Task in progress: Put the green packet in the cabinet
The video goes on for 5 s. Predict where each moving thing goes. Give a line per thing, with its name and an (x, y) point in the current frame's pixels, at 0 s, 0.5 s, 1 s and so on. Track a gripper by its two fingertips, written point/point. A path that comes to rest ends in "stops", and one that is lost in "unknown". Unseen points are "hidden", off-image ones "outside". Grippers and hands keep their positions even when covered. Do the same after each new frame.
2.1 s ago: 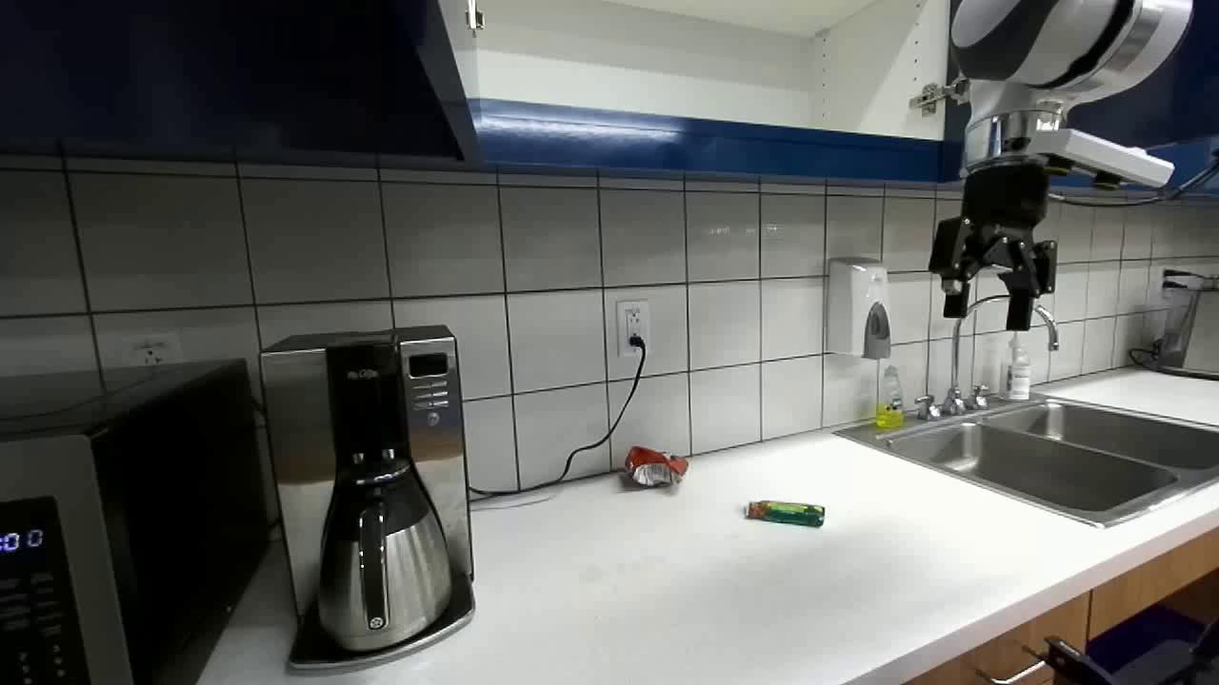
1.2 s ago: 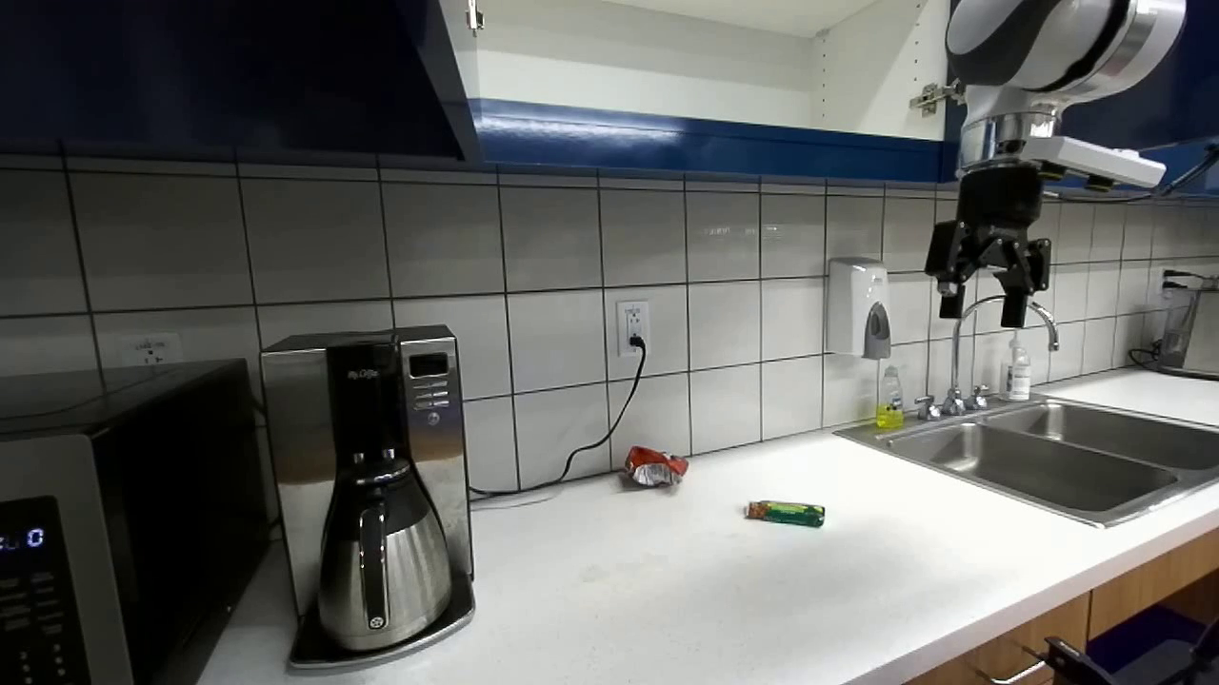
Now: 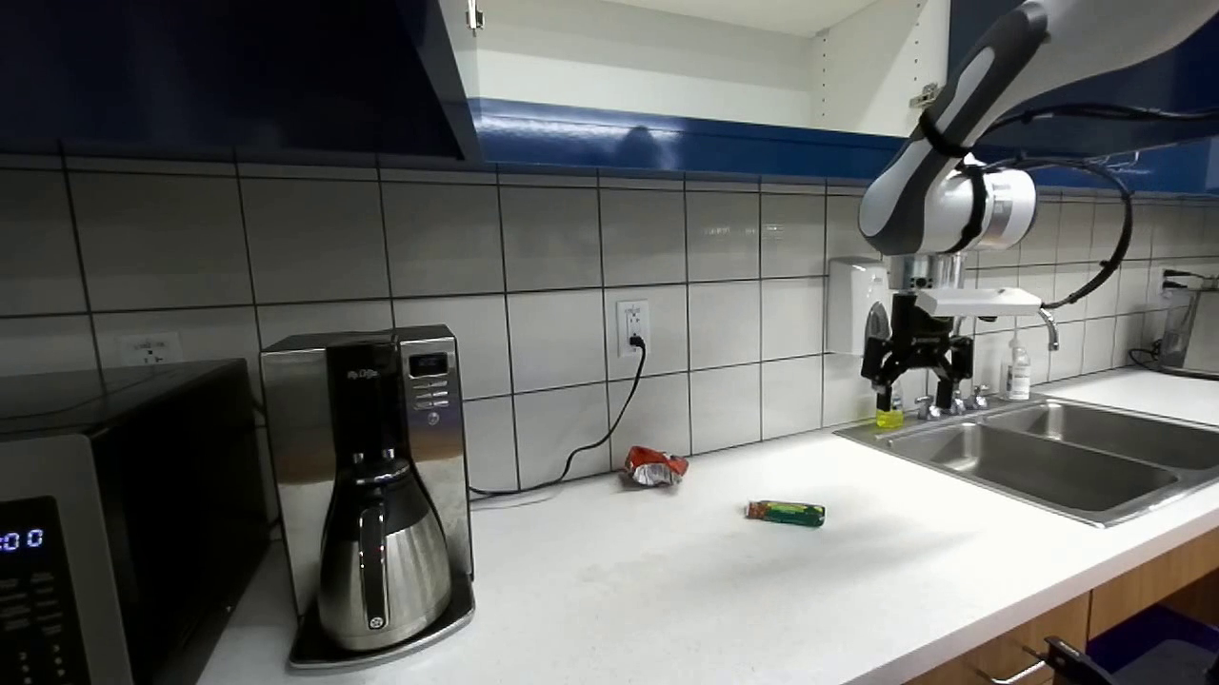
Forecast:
gripper: (941, 407)/(888, 411) (896, 447)/(844, 448) (858, 468)/(809, 471) (845, 482)/(797, 485) (837, 494)/(789, 498) (835, 493)/(787, 496) (836, 494)/(788, 497) (838, 496)/(789, 500) (837, 493)/(791, 498) (834, 489)/(799, 502) (830, 482)/(808, 503)

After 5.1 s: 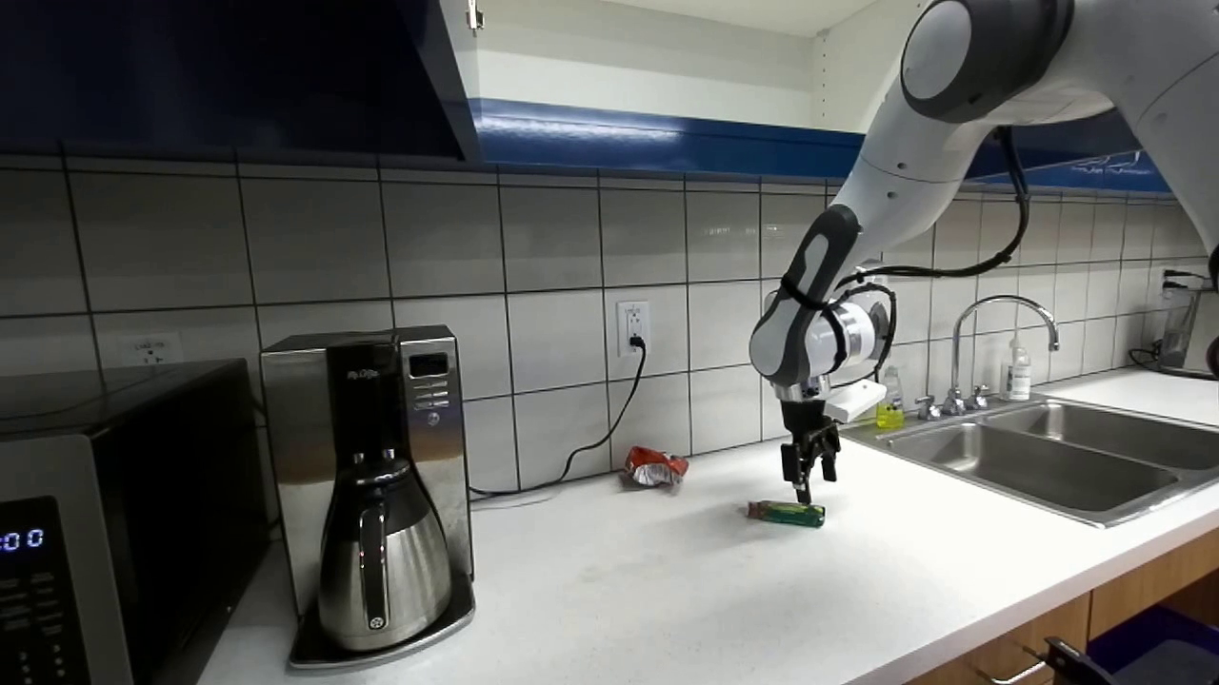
green packet: (785, 512) (785, 512) (785, 512) (785, 512) (785, 512) (785, 512) (785, 512) (785, 512) (785, 500) (785, 488) (793, 485)
gripper: (828, 482)/(807, 503) (808, 486)/(795, 509) (805, 491)/(794, 514) (802, 496)/(793, 520) (800, 499)/(791, 522) (797, 506)/(790, 526) (791, 514)/(788, 525) (791, 514)/(788, 524) (790, 505)/(786, 515) (790, 488)/(786, 498) (795, 484)/(785, 492)

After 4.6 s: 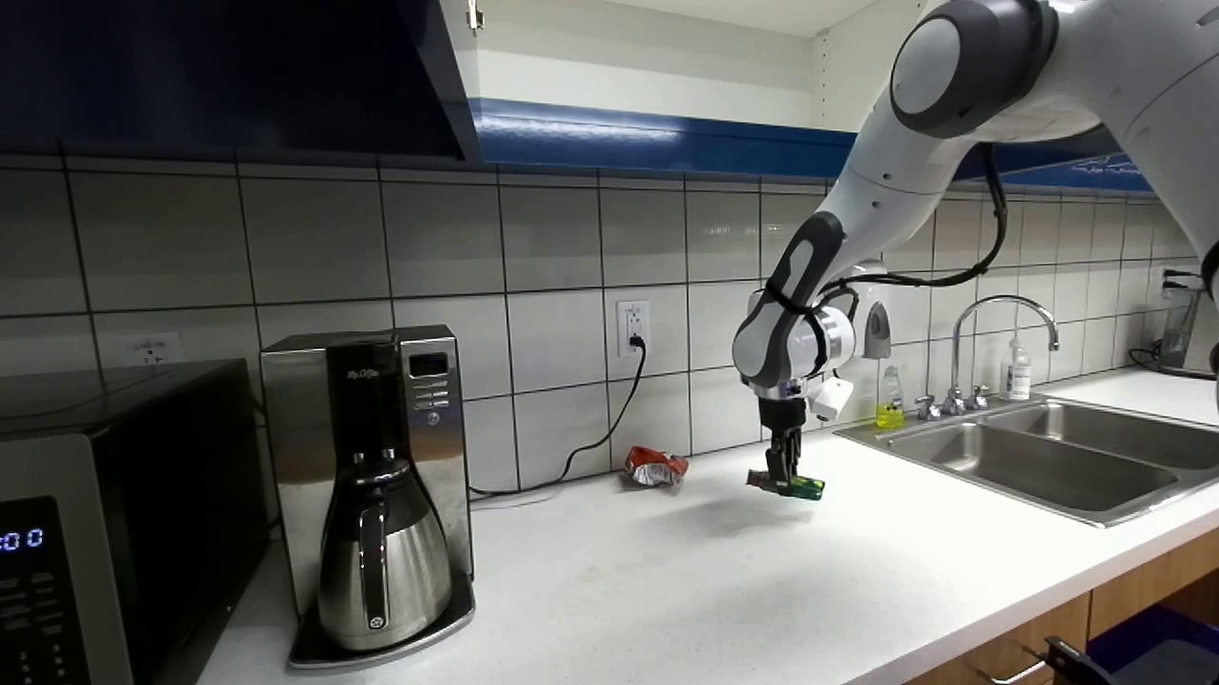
green packet: (785, 485) (796, 485) (806, 484) (818, 479) (830, 458) (843, 436) (833, 371) (816, 294) (800, 218) (791, 162) (769, 101)
gripper: (791, 487)/(787, 497) (796, 484)/(785, 491) (806, 485)/(788, 489) (827, 487)/(807, 490) (858, 491)/(837, 495) (855, 452)/(834, 456) (837, 366)/(816, 368) (819, 285)/(797, 285) (807, 224)/(784, 222) (792, 166)/(768, 162) (777, 110)/(752, 103)

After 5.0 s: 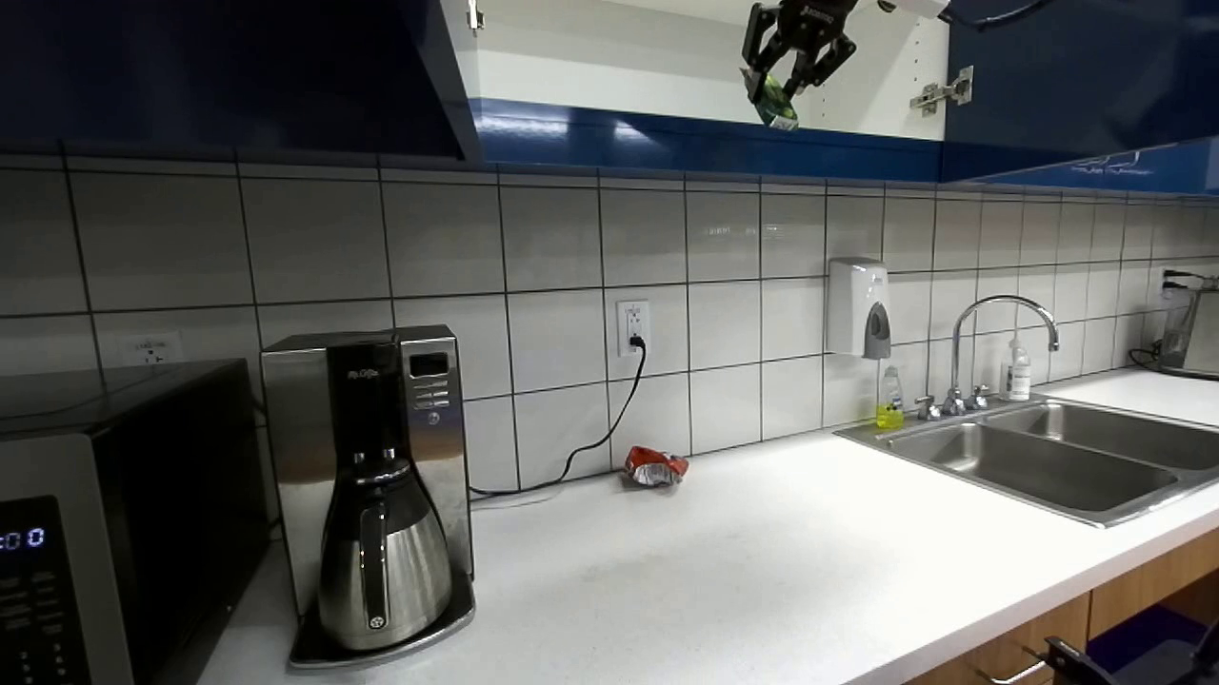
green packet: (769, 101) (745, 92) (727, 91) (719, 90) (712, 111) (710, 122) stops
gripper: (777, 110)/(752, 103) (753, 102)/(729, 95) (730, 108)/(707, 101) (727, 98)/(705, 91) (720, 121)/(699, 115) (731, 126)/(687, 114) (742, 118)/(693, 105) (764, 118)/(714, 104) (781, 117)/(731, 103) (808, 135)/(757, 121) (831, 228)/(779, 216)

